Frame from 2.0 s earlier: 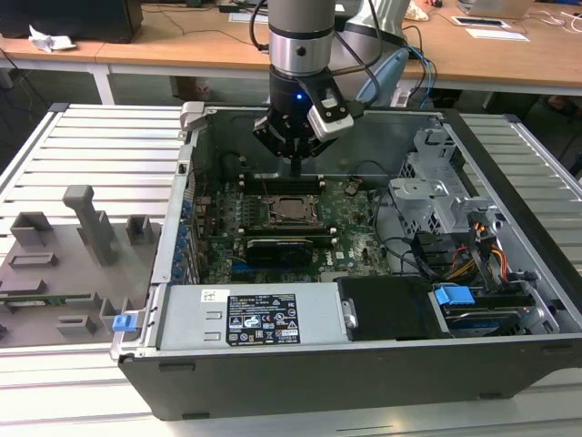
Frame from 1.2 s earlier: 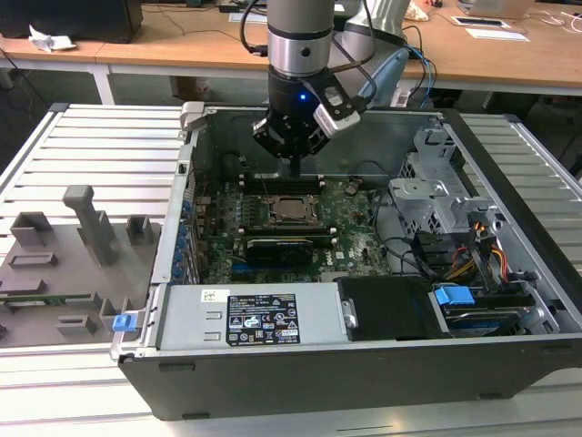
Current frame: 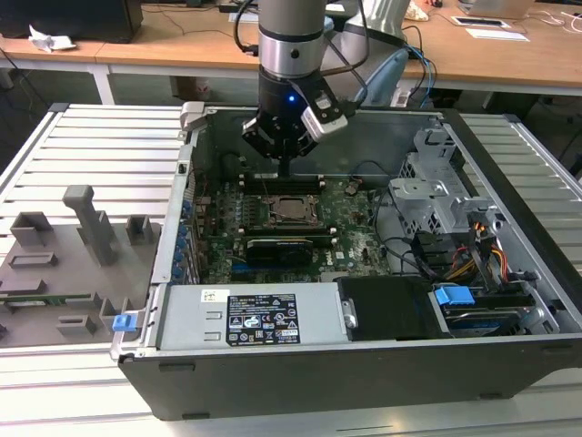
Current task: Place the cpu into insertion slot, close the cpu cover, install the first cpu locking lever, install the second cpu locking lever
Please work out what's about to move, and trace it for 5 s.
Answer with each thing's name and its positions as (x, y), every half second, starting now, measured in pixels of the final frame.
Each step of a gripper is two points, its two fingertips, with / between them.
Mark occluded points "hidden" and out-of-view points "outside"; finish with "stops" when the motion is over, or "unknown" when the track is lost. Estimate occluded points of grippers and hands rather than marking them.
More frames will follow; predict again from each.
gripper: (282, 177)/(282, 177) (274, 177)/(273, 177) (268, 177)/(268, 177) (260, 177)/(260, 177) (256, 177)/(255, 177) stops

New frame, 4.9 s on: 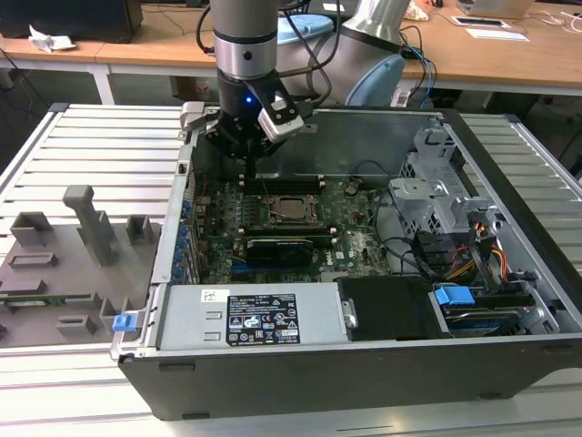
metal cpu locking lever: (266, 188) (266, 188) (267, 188) (268, 187) (274, 187) (286, 188) stops
gripper: (251, 177)/(251, 177) (252, 175)/(251, 175) (258, 175)/(258, 175) (264, 176)/(263, 176) (268, 176)/(267, 176) (276, 176)/(275, 176) (281, 174)/(281, 174) (282, 178)/(282, 178) (287, 180)/(287, 180) (290, 182)/(290, 182) (293, 183)/(293, 183)

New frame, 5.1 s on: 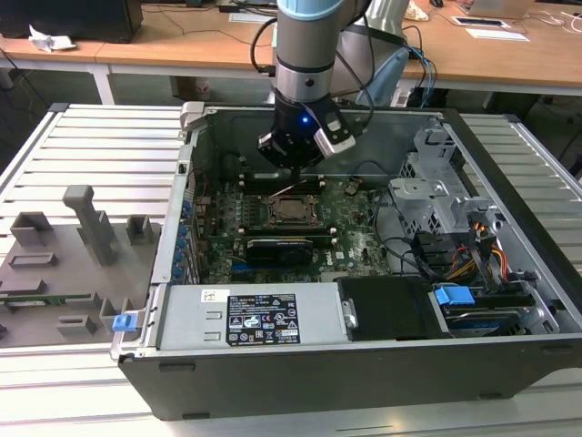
gripper: (294, 183)/(294, 184) (296, 184)/(296, 184) (298, 186)/(298, 186) (300, 188)/(300, 188) (300, 190)/(300, 190) stops

